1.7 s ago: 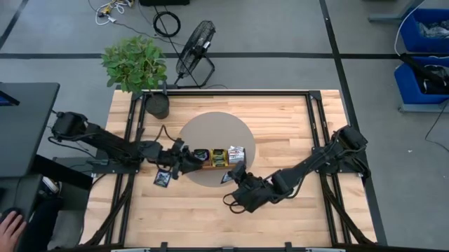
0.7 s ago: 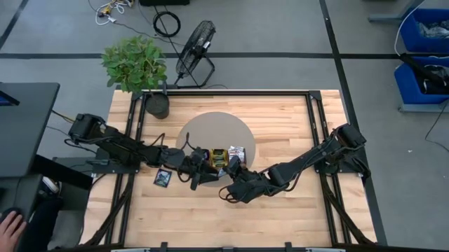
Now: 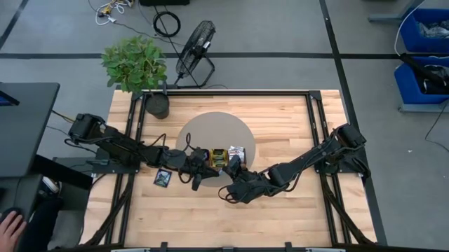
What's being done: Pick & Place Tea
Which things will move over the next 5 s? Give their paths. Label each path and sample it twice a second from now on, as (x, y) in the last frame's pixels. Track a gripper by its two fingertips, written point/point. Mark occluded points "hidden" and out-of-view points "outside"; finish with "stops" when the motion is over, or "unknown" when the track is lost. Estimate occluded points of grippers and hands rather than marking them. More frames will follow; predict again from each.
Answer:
dark tea packet: (221, 172) (215, 182) (209, 192) (203, 197) (198, 186) (201, 183) (203, 182) (205, 180) (208, 178) (211, 175) (213, 171)
robot's left gripper: (218, 174)/(218, 174) (216, 180)/(216, 181) (213, 184)/(213, 184) (201, 194)/(201, 194) (197, 186)/(197, 186) (198, 185)/(198, 185) (199, 183)/(199, 183) (202, 178)/(201, 181) (204, 173)/(201, 182) (206, 167)/(204, 176) (209, 162)/(208, 171)
robot's right gripper: (223, 169)/(223, 169) (231, 173)/(230, 168) (234, 187)/(233, 177) (235, 188)/(234, 177) (225, 181)/(223, 170) (214, 182)/(211, 172) (207, 185)/(205, 177) (206, 180)/(206, 179) (214, 178)/(214, 178) (217, 171)/(217, 171) (217, 172)/(217, 172)

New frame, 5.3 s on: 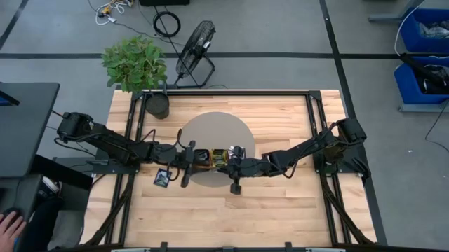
dark tea packet: (213, 170) (210, 168) (200, 157) stops
robot's left gripper: (210, 166)/(209, 170) (206, 166)/(206, 166) (195, 156)/(195, 156) (194, 153)/(194, 153) (195, 157)/(195, 157) (196, 153)/(196, 155) (191, 159)/(191, 165) (183, 157)/(181, 163) (176, 163)/(176, 168) (170, 173)/(171, 177) (166, 167)/(169, 170)
robot's right gripper: (219, 171)/(219, 171) (217, 177)/(217, 173) (220, 175)/(221, 167) (221, 174)/(222, 166) (221, 174)/(222, 166) (222, 173)/(223, 165) (223, 173)/(224, 165) (244, 168)/(244, 160) (255, 164)/(255, 156) stops

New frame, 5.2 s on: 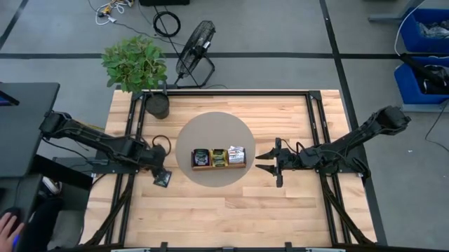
dark tea packet: (162, 178) (162, 179) (164, 184) (166, 184) (167, 184) (169, 183) (176, 183) (189, 168) (200, 158) stops
robot's left gripper: (161, 167)/(164, 171) (157, 166)/(160, 169) (166, 170)/(169, 174) (170, 178)/(170, 183) (171, 175)/(171, 180) (172, 177)/(172, 179) (181, 180)/(181, 181) (193, 162)/(193, 162) (201, 146)/(201, 146) (204, 147)/(204, 147) (204, 148)/(206, 150)

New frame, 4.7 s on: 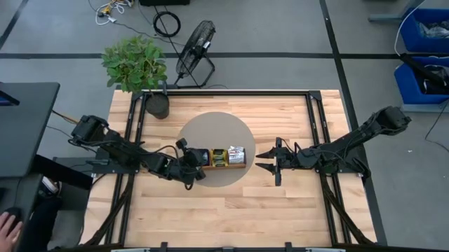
robot's left gripper: (205, 150)/(205, 151) (204, 147)/(205, 151) (204, 150)/(206, 153) (204, 149)/(205, 152) (211, 160)/(211, 162) (213, 162)/(213, 162) (212, 160)/(212, 160) (214, 160)/(214, 160) (205, 164)/(205, 164) (208, 159)/(208, 159) (198, 168)/(198, 169)

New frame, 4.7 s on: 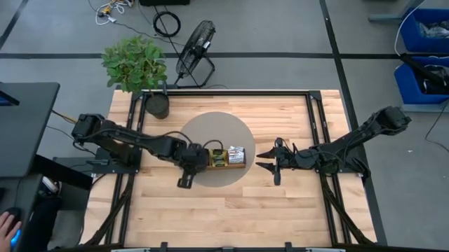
robot's left gripper: (199, 171)/(199, 171) (197, 166)/(197, 166) (197, 154)/(197, 154) (199, 154)/(199, 154) (211, 159)/(211, 159) (198, 164)/(198, 164) (187, 162)/(187, 162) (183, 161)/(183, 161) (177, 159)/(177, 159) (173, 158)/(173, 158) (174, 158)/(174, 158)
robot's right gripper: (256, 163)/(256, 156) (255, 163)/(256, 156) (256, 163)/(256, 156) (256, 163)/(256, 156) (257, 163)/(257, 155) (258, 162)/(259, 157) (263, 158)/(263, 158) (275, 156)/(275, 156) (280, 155)/(280, 155) (284, 154)/(284, 154) (283, 151)/(283, 149)

